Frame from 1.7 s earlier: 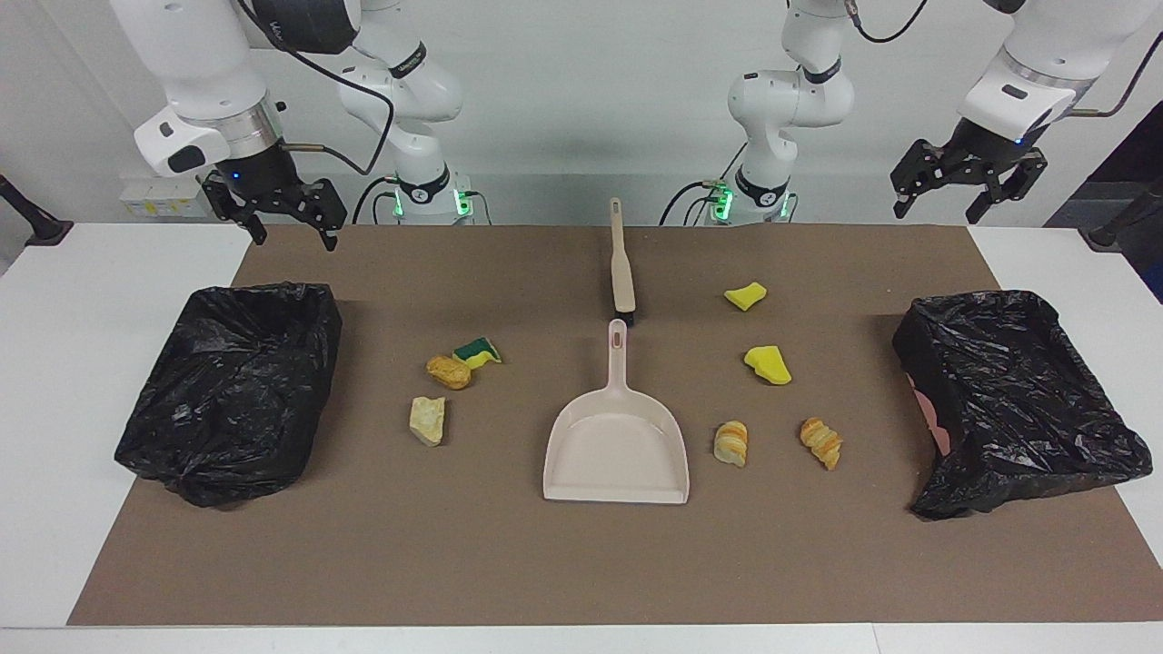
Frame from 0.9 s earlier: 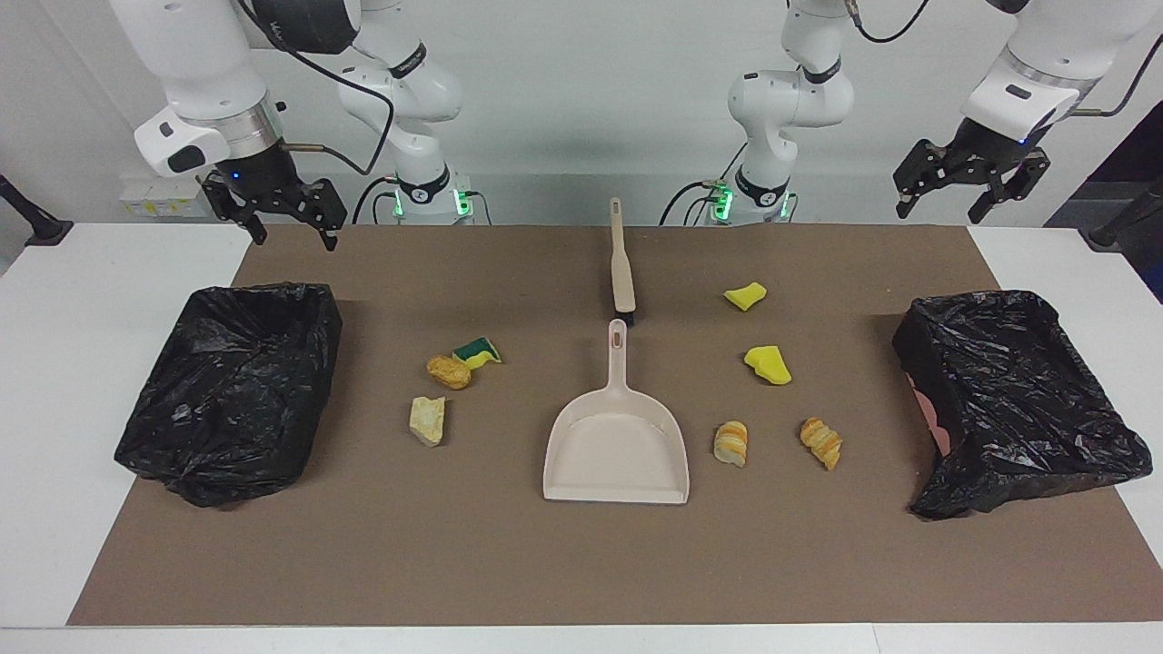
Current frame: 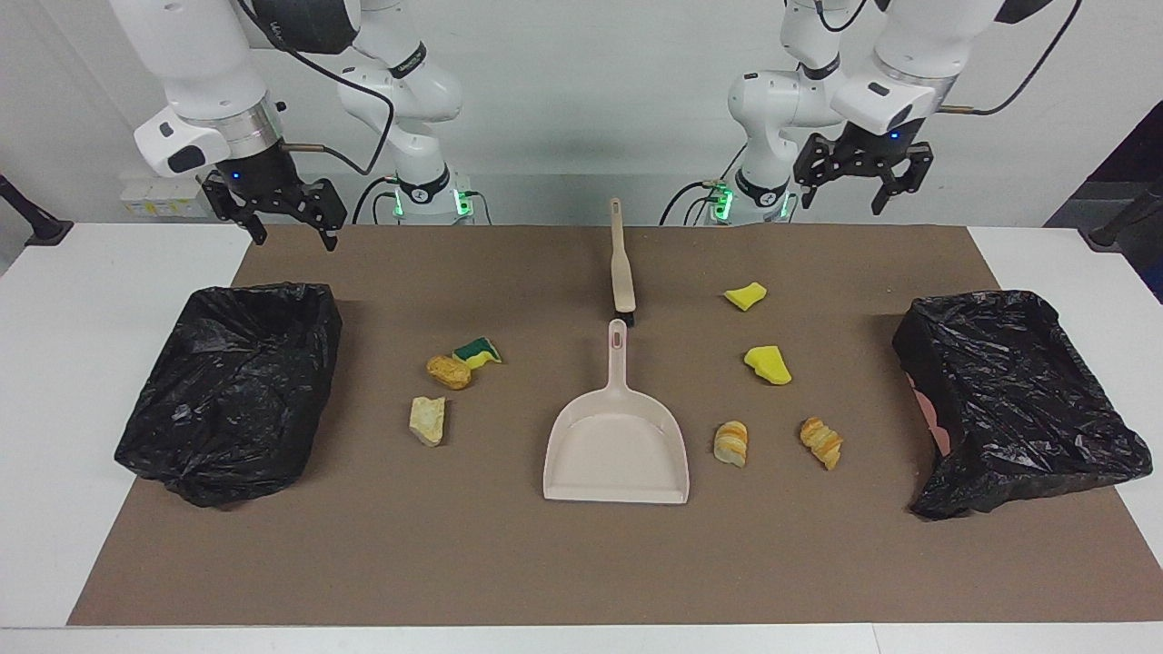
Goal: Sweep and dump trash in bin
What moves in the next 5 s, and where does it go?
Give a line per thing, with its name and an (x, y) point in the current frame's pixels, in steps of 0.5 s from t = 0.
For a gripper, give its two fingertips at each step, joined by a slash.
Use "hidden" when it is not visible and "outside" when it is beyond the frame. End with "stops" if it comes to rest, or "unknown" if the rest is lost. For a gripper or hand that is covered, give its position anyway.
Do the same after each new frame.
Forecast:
beige dustpan: (616, 440) (616, 440) (616, 440) (616, 440) (616, 440) (616, 440) (616, 440) (616, 440) (616, 440) (624, 436) (611, 415)
beige hand brush: (622, 269) (622, 269) (622, 269) (622, 269) (622, 269) (636, 277) (662, 292) (766, 327) (861, 376) (876, 409) (880, 421)
robot's left gripper: (814, 204)/(879, 209) (712, 211)/(769, 215) (633, 224)/(681, 229) (597, 220)/(638, 225) (599, 225)/(639, 229) (610, 228)/(622, 229) (654, 243)/(668, 244) (753, 271)/(768, 271) (841, 314)/(857, 315) (855, 350)/(870, 351) (859, 358)/(875, 358)
robot's right gripper: (264, 240)/(329, 246) (264, 240)/(329, 246) (248, 236)/(311, 244) (311, 236)/(375, 237) (407, 286)/(469, 281) (499, 331)/(555, 330) (557, 360)/(609, 363) (592, 364)/(635, 365) (606, 361)/(633, 361) (606, 361)/(623, 361) (562, 337)/(579, 330)

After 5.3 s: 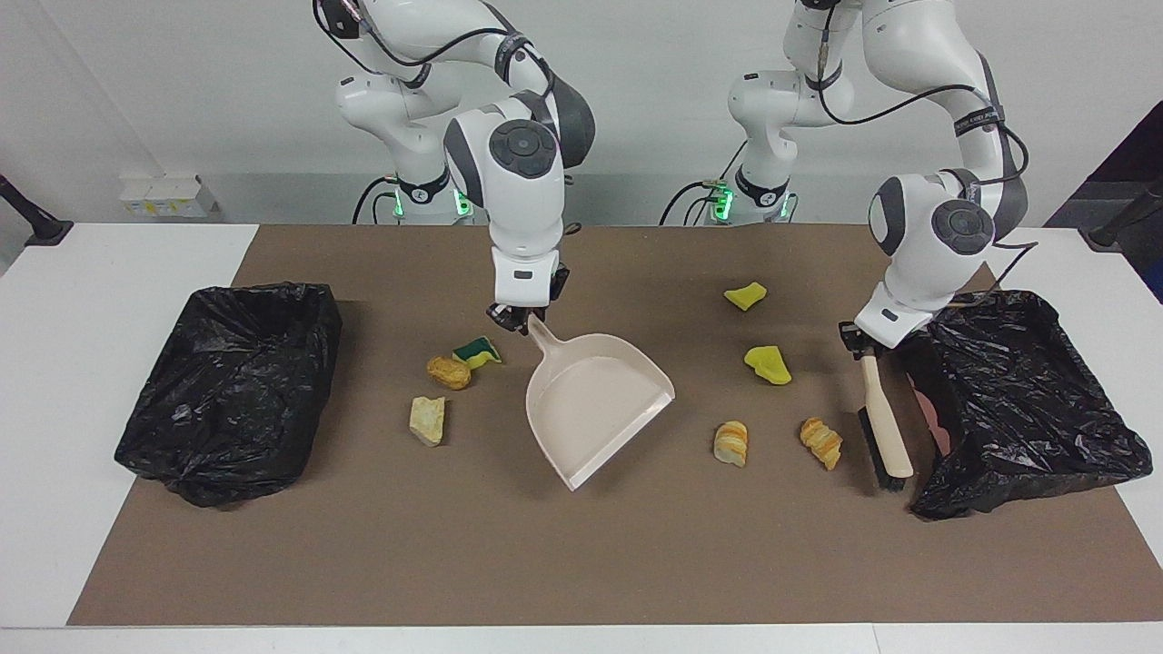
beige dustpan: (592, 398) (568, 369) (552, 346) (552, 340) (559, 344) stops
beige hand brush: (881, 420) (877, 415) (867, 411) (833, 407) (767, 395) (689, 366) (636, 331) (662, 312) (733, 277) (766, 260) (752, 274)
striped bread roll piece: (730, 443) (730, 443) (730, 443) (730, 443) (705, 433) (623, 393) (551, 352) stops
small croissant: (821, 441) (821, 441) (821, 441) (798, 439) (735, 422) (661, 384) (597, 345) (574, 329) stops
robot's left gripper: (858, 357)/(873, 357) (855, 353)/(870, 353) (852, 350)/(868, 350) (829, 348)/(844, 349) (778, 343)/(793, 347) (718, 318)/(730, 324) (644, 279)/(656, 286) (659, 262)/(673, 264) (706, 234)/(718, 228) (715, 226)/(722, 216) (693, 255)/(698, 245)
robot's right gripper: (522, 331)/(536, 321) (488, 337)/(495, 321) (470, 338)/(471, 322) (479, 333)/(479, 318) (489, 329)/(491, 314) (489, 334)/(491, 320) stops

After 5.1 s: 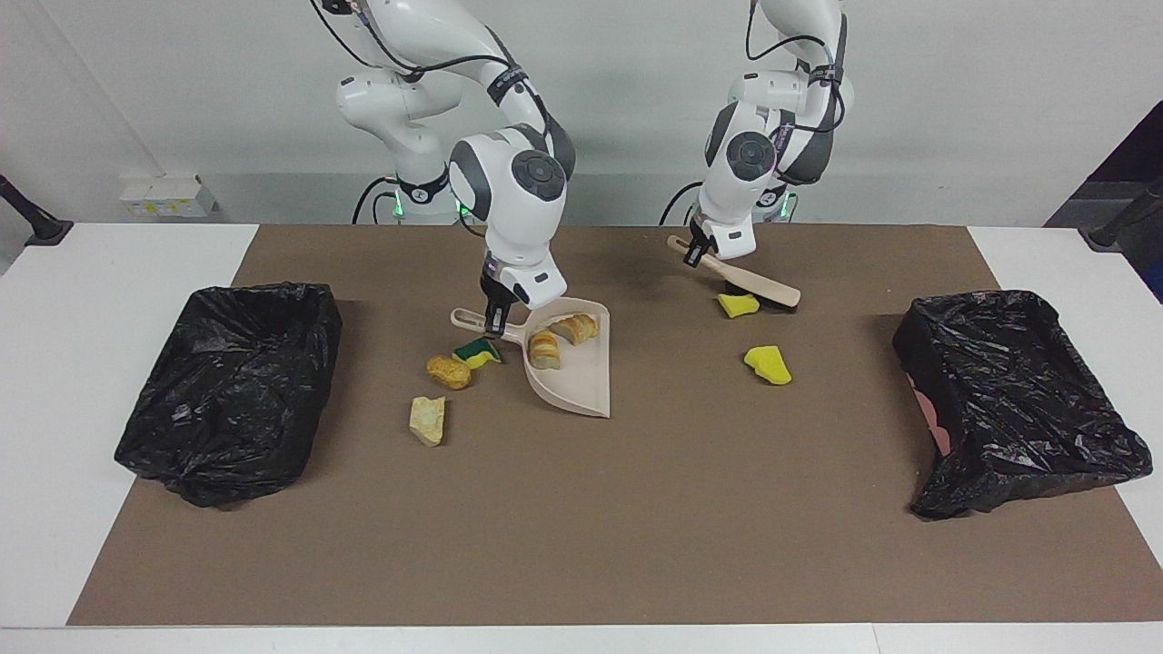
beige hand brush: (747, 280) (752, 328) (702, 334) (634, 326) (601, 331) (653, 361) (699, 395) (725, 400) (701, 386) (636, 347) (658, 345)
small yellow sponge piece: (738, 303) (732, 339) (675, 345) (632, 340) hidden (602, 365) (603, 371) (603, 371) (602, 369) (587, 355) (585, 359)
large yellow sponge piece: (767, 363) (761, 376) (692, 403) (661, 409) (661, 409) (661, 409) (661, 409) (661, 409) (656, 406) (598, 375) (603, 381)
striped bread roll piece: (545, 349) (545, 349) (545, 349) (550, 358) (561, 373) stops
small croissant: (574, 329) (574, 329) (574, 329) (568, 335) (558, 343) stops
robot's left gripper: (690, 264)/(695, 254) (700, 294)/(709, 287) (680, 287)/(692, 287) (619, 276)/(632, 278) (582, 274)/(595, 277) (637, 307)/(651, 308) (688, 336)/(702, 338) (733, 346)/(747, 350) (715, 330)/(728, 335) (650, 294)/(662, 300) (648, 288)/(661, 289)

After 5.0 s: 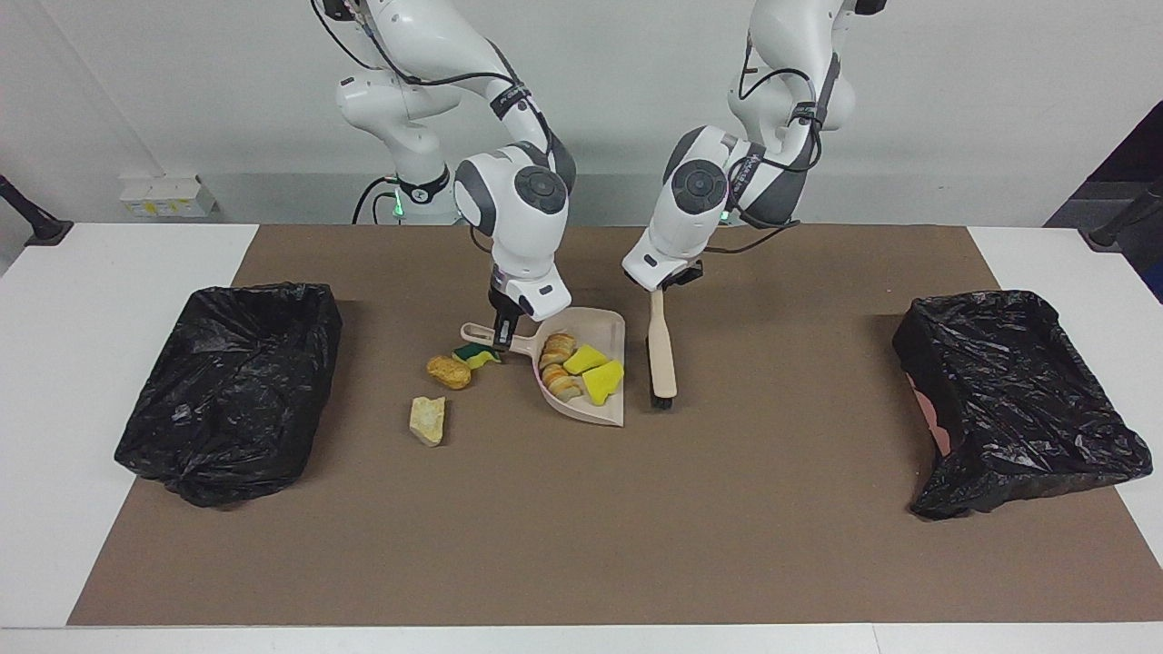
beige dustpan: (574, 362) (556, 367) (468, 365) (396, 347) (294, 331) (208, 341) (177, 345) (182, 331) (177, 311) (207, 304) (304, 327)
beige hand brush: (660, 345) (672, 318) (647, 295) (618, 268) (616, 258) stops
small yellow sponge piece: (585, 360) (569, 363) (483, 362) (414, 344) (307, 328) (226, 337) (224, 350) (269, 355) (278, 353) stops
large yellow sponge piece: (603, 381) (587, 387) (503, 383) (431, 367) (320, 351) (234, 365) (222, 385) (249, 395) (243, 395) stops
striped bread roll piece: (561, 381) (543, 387) (456, 391) (385, 376) (273, 360) (182, 363) (176, 371) (224, 371) (232, 368) (217, 372) (215, 372)
small croissant: (556, 349) (540, 354) (454, 354) (383, 338) (278, 320) (199, 322) (199, 331) (254, 332) (279, 329) (278, 329) hidden
robot's left gripper: (647, 288)/(661, 288) (654, 262)/(668, 261) (634, 247)/(647, 247) (606, 225)/(618, 225) (603, 216)/(615, 216) (595, 217)/(627, 216) (612, 258)/(658, 259) (692, 306)/(744, 311) (799, 277)/(863, 285) (840, 244)/(908, 251) (870, 247)/(939, 255)
robot's right gripper: (499, 350)/(501, 337) (480, 356)/(482, 342) (379, 365)/(382, 348) (299, 348)/(304, 331) (182, 322)/(191, 306) (72, 303)/(87, 287) (70, 301)/(86, 286) (74, 279)/(87, 264) (53, 257)/(64, 241) (95, 254)/(106, 238) (198, 284)/(210, 270)

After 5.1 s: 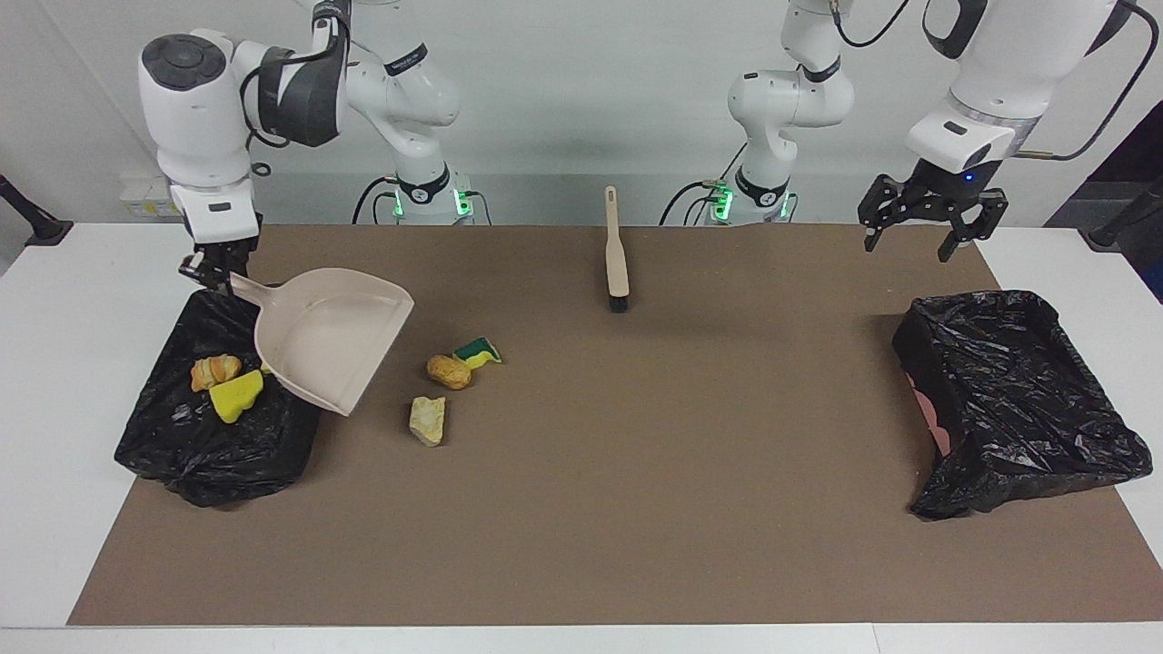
beige dustpan: (325, 332) (419, 383) (498, 400) (567, 408) (608, 428) stops
robot's left gripper: (873, 247)/(942, 255) (875, 245)/(944, 253) (875, 244)/(944, 252) (877, 244)/(946, 252) (877, 244)/(946, 252) (874, 254)/(942, 263) (819, 285)/(887, 295) (701, 319)/(763, 328) (607, 342)/(660, 347) (589, 354)/(640, 360) (587, 360)/(636, 366)
robot's right gripper: (224, 292)/(237, 278) (341, 327)/(355, 315) (450, 328)/(467, 321) (546, 321)/(563, 319) (597, 355)/(615, 355) (576, 327)/(625, 328) (582, 269)/(630, 268) (586, 228)/(631, 226) (586, 210)/(628, 208) (594, 225)/(629, 225) (603, 227)/(622, 227)

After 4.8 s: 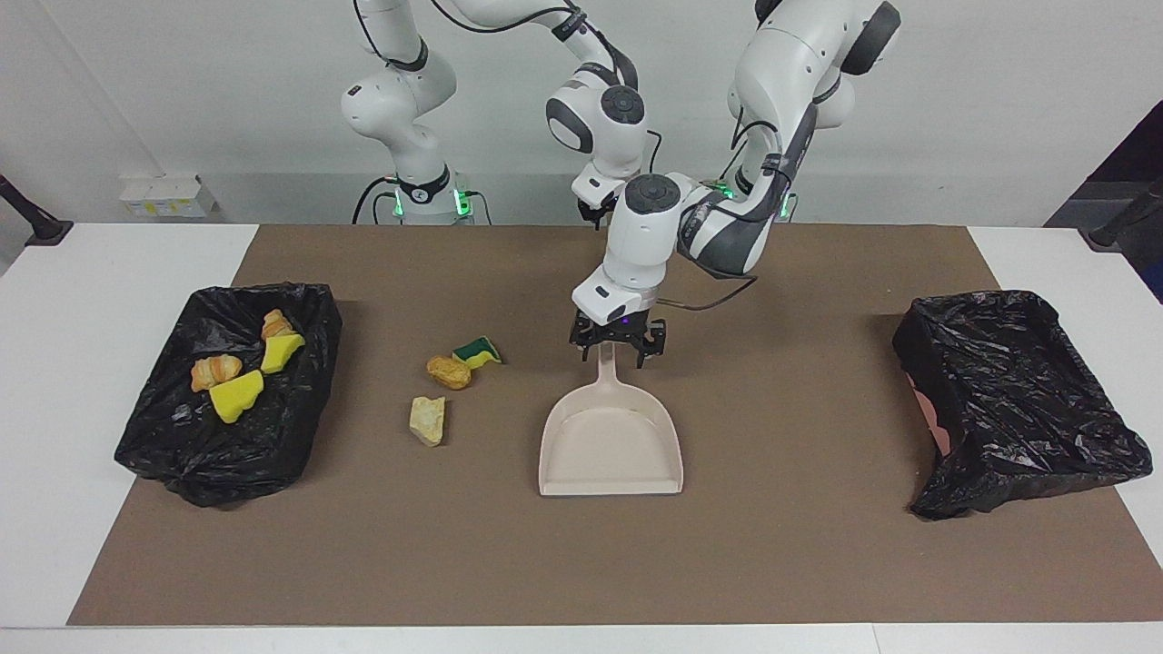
beige dustpan: (609, 434) (601, 435) (608, 439) (631, 432) (639, 409) (651, 379) (652, 375) stops
beige hand brush: hidden hidden (573, 262) (502, 283) (422, 336) (389, 365) (444, 364) (479, 361) (515, 352) (567, 341) (594, 329)
green and yellow sponge: (478, 352) (478, 352) (478, 352) (478, 352) (478, 352) (479, 351) (493, 342) (502, 335) (510, 333) (523, 334) (523, 334)
golden brown nugget: (449, 371) (449, 371) (449, 371) (449, 371) (449, 371) (452, 370) (483, 368) (506, 364) (541, 356) (593, 345) (626, 337)
pale bread chunk: (427, 420) (427, 420) (427, 420) (427, 420) (427, 420) (432, 419) (479, 411) (511, 405) (547, 399) (602, 390) (656, 385)
robot's left gripper: (587, 359)/(637, 365) (588, 357)/(625, 362) (604, 365)/(620, 367) (657, 354)/(672, 361) (701, 355)/(712, 367) (721, 347)/(727, 358) (721, 334)/(732, 356) (731, 339)/(737, 352) stops
robot's right gripper: (598, 228)/(624, 228) (606, 227)/(619, 227) (570, 216)/(581, 217) (498, 237)/(511, 237) (417, 292)/(431, 293) (387, 322)/(401, 322) (425, 327)/(438, 326) (474, 319)/(486, 317) (484, 318)/(496, 315) (554, 305)/(566, 301) (600, 290)/(612, 286)

